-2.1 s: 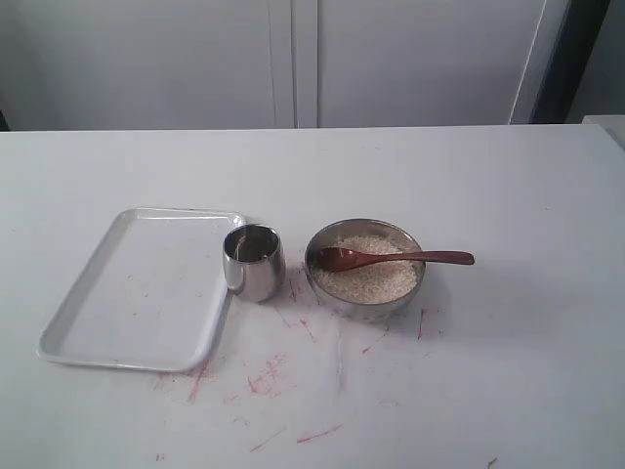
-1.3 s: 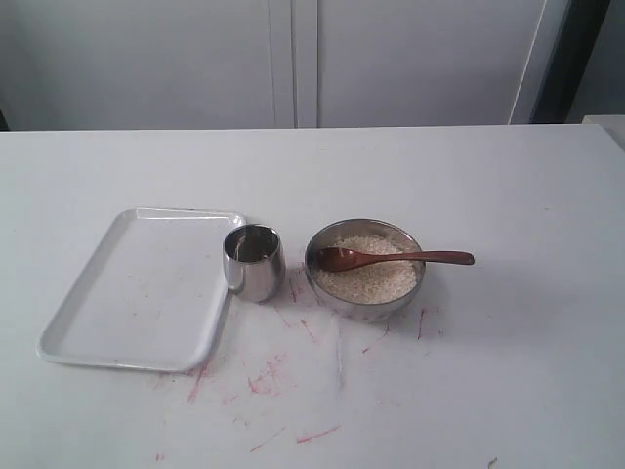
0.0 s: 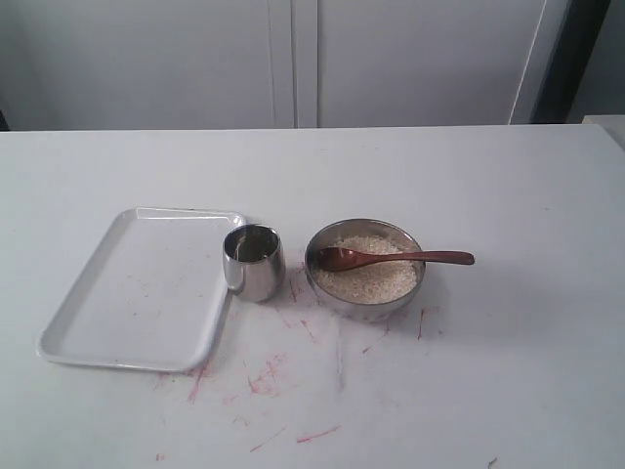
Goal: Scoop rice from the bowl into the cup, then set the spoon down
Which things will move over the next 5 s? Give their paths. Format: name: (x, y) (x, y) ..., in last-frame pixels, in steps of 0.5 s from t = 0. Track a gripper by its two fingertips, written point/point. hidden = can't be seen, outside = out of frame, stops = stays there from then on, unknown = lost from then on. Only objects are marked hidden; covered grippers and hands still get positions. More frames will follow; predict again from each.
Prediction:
robot's right gripper: outside outside outside outside outside outside outside (442, 79)/(442, 78) (476, 201)/(476, 201) (465, 234)/(465, 234) (461, 260)/(461, 232)

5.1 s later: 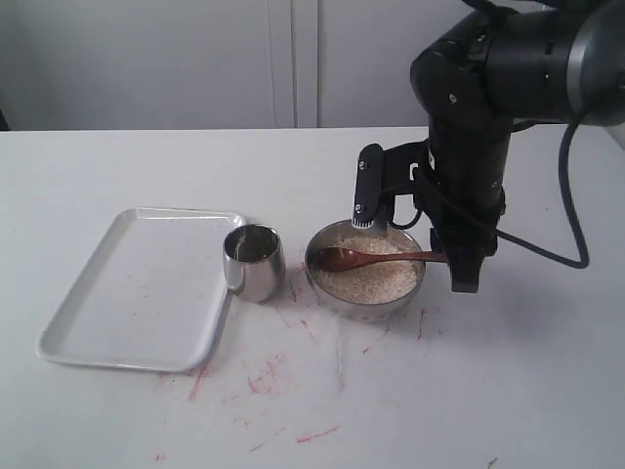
brown wooden spoon: (391, 258) (391, 258) (391, 258) (391, 258) (391, 258) (393, 261) (406, 251) (424, 202) (430, 189) (434, 183) hidden
robot's right gripper: (461, 267)/(460, 230) (451, 278)/(448, 237) (439, 275)/(436, 235) (444, 279)/(439, 239) (441, 277)/(436, 245) (440, 269)/(438, 254) (456, 267)/(453, 252) (487, 203)/(487, 186) (496, 164)/(496, 144) (490, 163)/(486, 144) (502, 191)/(493, 174)

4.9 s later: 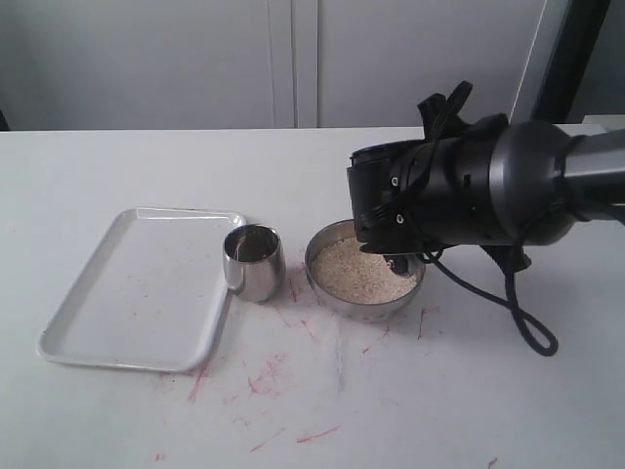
brown wooden spoon: hidden hidden hidden hidden hidden (415, 243) (414, 242) (407, 231) (400, 215) (335, 195) (326, 197)
robot's right gripper: (503, 187)/(494, 170) (499, 203)/(489, 187) (481, 214)/(471, 198) (474, 227)/(464, 212) (459, 240)/(452, 223) (466, 236)/(459, 220) (465, 249)/(462, 231) (455, 239)/(455, 221) (451, 228)/(451, 210) (390, 198)/(389, 179) (380, 202)/(378, 184)

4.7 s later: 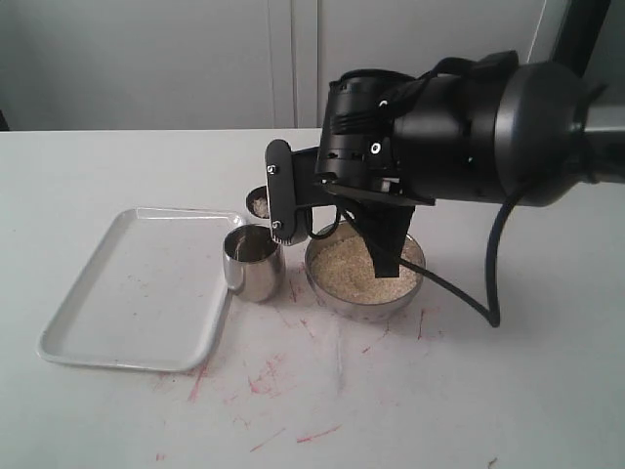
brown wooden spoon: (330, 198) (324, 195) (317, 193) (313, 189) (311, 185) (308, 186) (305, 189) (304, 187) hidden hidden hidden
robot's right gripper: (385, 202)/(383, 183) (372, 199)/(370, 181) (362, 195)/(358, 178) (367, 189)/(361, 173) (360, 168)/(351, 153) (350, 152)/(341, 138) (347, 163)/(337, 148) (354, 151)/(343, 137) (349, 155)/(339, 141) (350, 157)/(339, 144) (347, 160)/(336, 146)

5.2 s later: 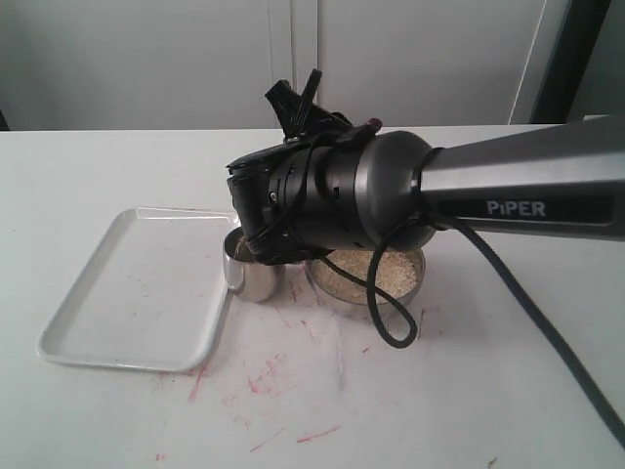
brown wooden spoon: (307, 182) hidden (304, 190) (304, 192) (305, 193) (248, 137) (165, 68) (113, 81) (50, 107) (40, 133) (85, 201)
robot's right gripper: (358, 153)/(346, 140) (350, 159)/(339, 144) (352, 167)/(341, 153) (347, 160)/(336, 146) (350, 166)/(340, 152) (319, 156)/(321, 138) (128, 100)/(153, 100) (81, 123)/(107, 132) (36, 171)/(64, 170) (32, 193)/(59, 189) (90, 258)/(112, 251)

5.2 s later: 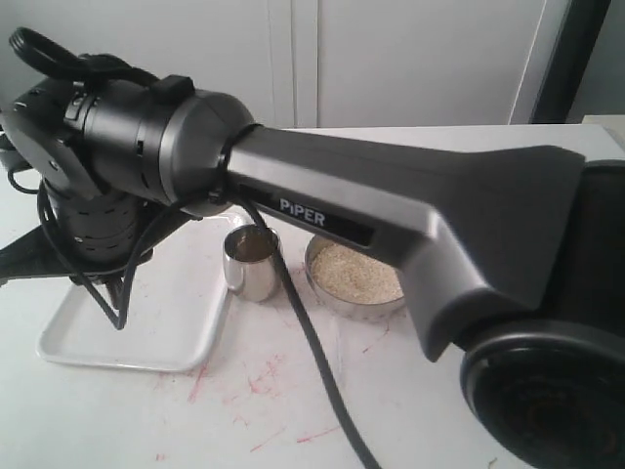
brown wooden spoon: (107, 233) (119, 251) (130, 269) (148, 275) (159, 282) (159, 288) stops
robot's right gripper: (100, 275)/(121, 268) (121, 292)/(141, 289) (122, 309)/(141, 311) (143, 301)/(162, 302) (153, 321)/(170, 322) (149, 320)/(167, 322) (149, 320)/(167, 321) (145, 321)/(171, 322) (135, 309)/(164, 311) (89, 204)/(114, 205) (71, 41)/(72, 41)

